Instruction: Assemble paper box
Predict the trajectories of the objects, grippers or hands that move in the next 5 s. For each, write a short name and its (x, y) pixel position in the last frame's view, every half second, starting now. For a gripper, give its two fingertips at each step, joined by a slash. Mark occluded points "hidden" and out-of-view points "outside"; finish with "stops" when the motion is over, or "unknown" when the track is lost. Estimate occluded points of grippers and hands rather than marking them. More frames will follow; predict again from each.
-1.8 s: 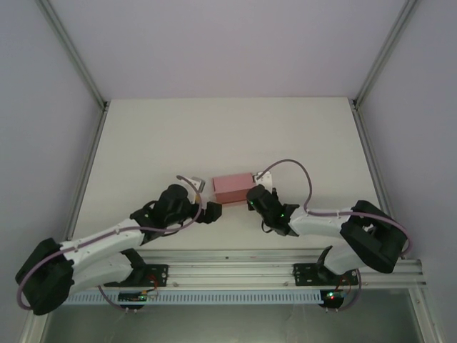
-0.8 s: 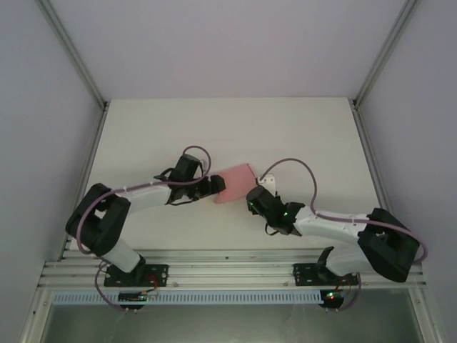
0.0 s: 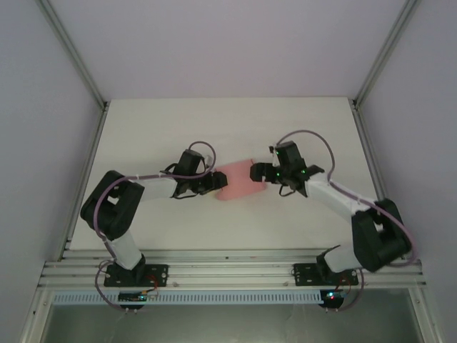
pink paper box: (239, 179) (239, 179) (238, 179) (237, 180) (232, 179) (234, 180) (241, 179) (245, 181) (248, 183) (244, 183) (236, 182)
robot's left gripper: (219, 186)/(229, 182) (217, 187)/(228, 183) (212, 176)/(222, 172) (220, 176)/(220, 176) (215, 177)/(215, 177) (214, 177)/(218, 173) (224, 157)/(239, 177) (229, 180)/(237, 206) (230, 180)/(235, 196) (227, 180)/(230, 191) (218, 183)/(221, 191)
robot's right gripper: (252, 169)/(272, 170) (247, 165)/(253, 165) (247, 165)/(253, 165) (244, 167)/(258, 170) (239, 165)/(252, 171) (239, 171)/(244, 175) (251, 169)/(256, 177) (254, 176)/(258, 185) (253, 176)/(258, 187) (260, 170)/(267, 188) (267, 158)/(282, 158)

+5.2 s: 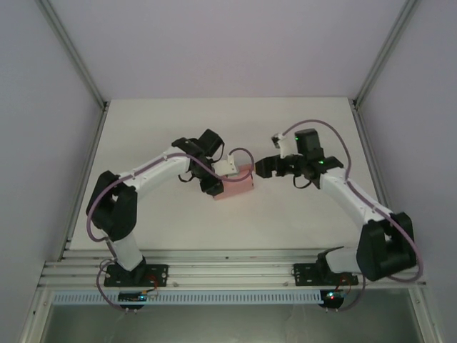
pink paper box: (233, 182) (233, 182) (233, 184) (233, 185) (232, 187) (229, 188) (227, 186) (224, 186) (223, 186) stops
robot's left gripper: (220, 183)/(222, 190) (220, 183)/(223, 191) (222, 183)/(225, 191) (222, 183)/(225, 191) (222, 182)/(226, 191) (225, 179)/(231, 192) (211, 165)/(226, 186) (196, 179)/(210, 186) (203, 180)/(203, 180) (201, 178)/(202, 177) (200, 177)/(200, 178)
robot's right gripper: (254, 164)/(268, 160) (248, 166)/(250, 164) (250, 169)/(251, 168) (250, 169)/(250, 169) (252, 172)/(252, 172) (248, 175)/(248, 175) (245, 174)/(245, 174) (243, 175)/(243, 175) (242, 174)/(243, 174) (240, 177)/(241, 177) (240, 178)/(240, 178)

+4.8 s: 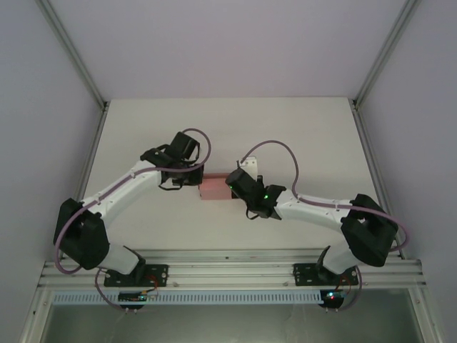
pink paper box: (219, 186) (220, 186) (223, 188) (225, 186) stops
robot's left gripper: (201, 178)/(201, 178) (200, 178)/(201, 178) (203, 183)/(203, 183) (206, 180)/(207, 180) (207, 180)/(208, 180) (207, 183)/(209, 183) (199, 179)/(215, 183) (194, 180)/(212, 178) (209, 184)/(210, 184) (210, 182)/(211, 182) (197, 174)/(216, 175)
robot's right gripper: (240, 178)/(240, 178) (240, 177)/(240, 177) (237, 180)/(244, 179) (239, 171)/(254, 169) (244, 163)/(252, 163) (245, 173)/(249, 174) (247, 173)/(251, 174) (246, 173)/(251, 174) (246, 174)/(249, 174) (248, 172)/(249, 172) (245, 169)/(253, 170)

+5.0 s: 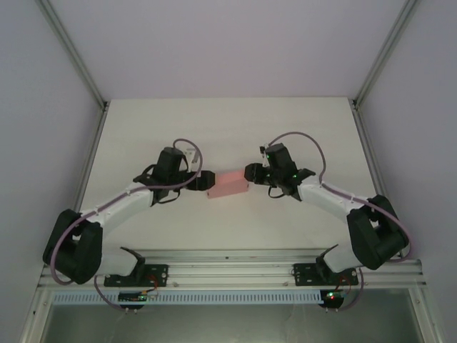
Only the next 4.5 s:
pink paper box: (227, 184) (226, 184) (226, 184) (228, 178) (238, 168) (247, 167) (247, 171) stops
robot's left gripper: (197, 175)/(215, 176) (160, 167)/(184, 162) (150, 181)/(174, 173) (149, 181)/(173, 173) (148, 180)/(173, 172) (149, 180)/(173, 173) (149, 174)/(173, 168) (133, 172)/(160, 170) (129, 172)/(154, 169) (125, 164)/(150, 160)
robot's right gripper: (245, 169)/(253, 170) (225, 169)/(237, 151) (224, 192)/(221, 168) (227, 184)/(226, 175) (245, 158)/(246, 149) (247, 173)/(248, 159) (246, 193)/(249, 167) (290, 168)/(315, 162) (296, 171)/(319, 169) (301, 159)/(325, 160)

